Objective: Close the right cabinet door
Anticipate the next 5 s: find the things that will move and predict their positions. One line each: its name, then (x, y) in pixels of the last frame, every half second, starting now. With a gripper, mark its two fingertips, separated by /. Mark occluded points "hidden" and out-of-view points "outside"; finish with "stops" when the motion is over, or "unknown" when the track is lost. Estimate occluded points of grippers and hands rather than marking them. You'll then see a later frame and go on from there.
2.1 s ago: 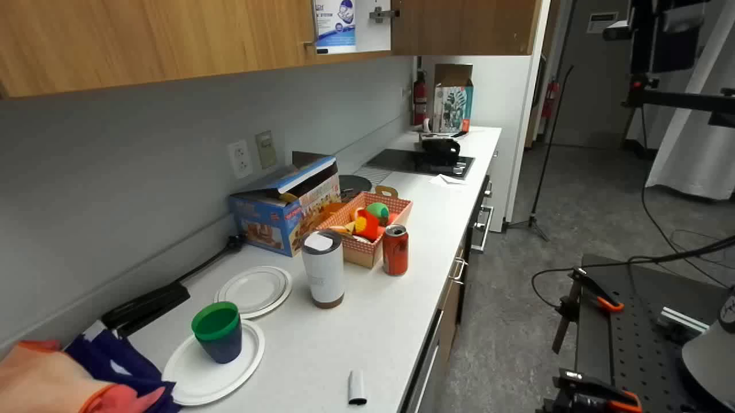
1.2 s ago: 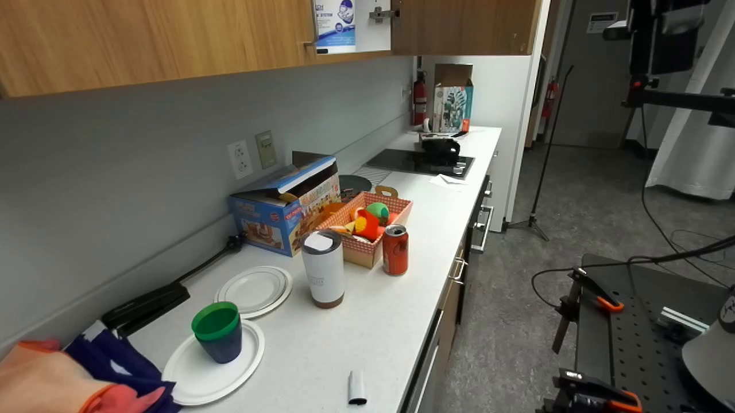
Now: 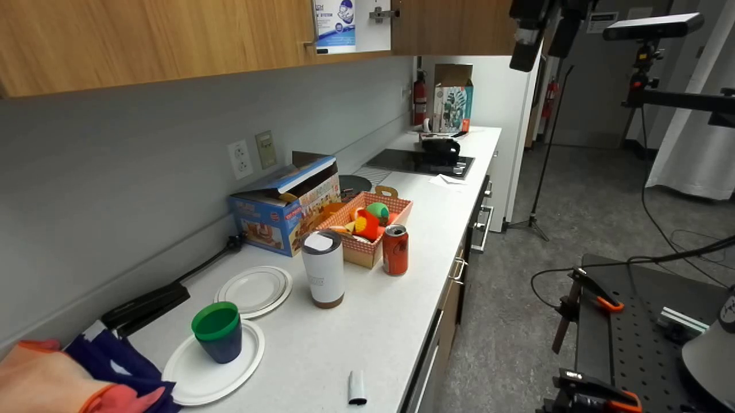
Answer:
wooden cabinet door: (464, 26) (464, 26) (464, 26) (464, 26) (464, 26) (464, 26) (464, 26) (464, 26) (464, 26) (460, 27) (447, 28)
black robot gripper: (521, 70)/(557, 56) (517, 73)/(568, 59) (518, 53)/(565, 44) (523, 16)/(561, 18) outside outside outside outside outside outside outside

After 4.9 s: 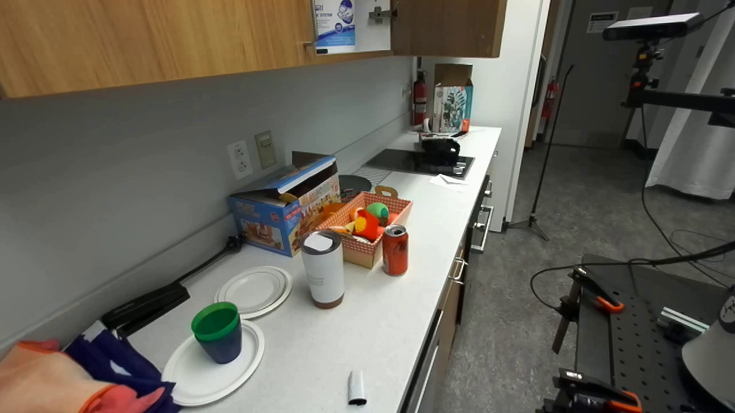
wooden cabinet door: (448, 28) (439, 28) (435, 28) (418, 28) (392, 28) (363, 30) stops

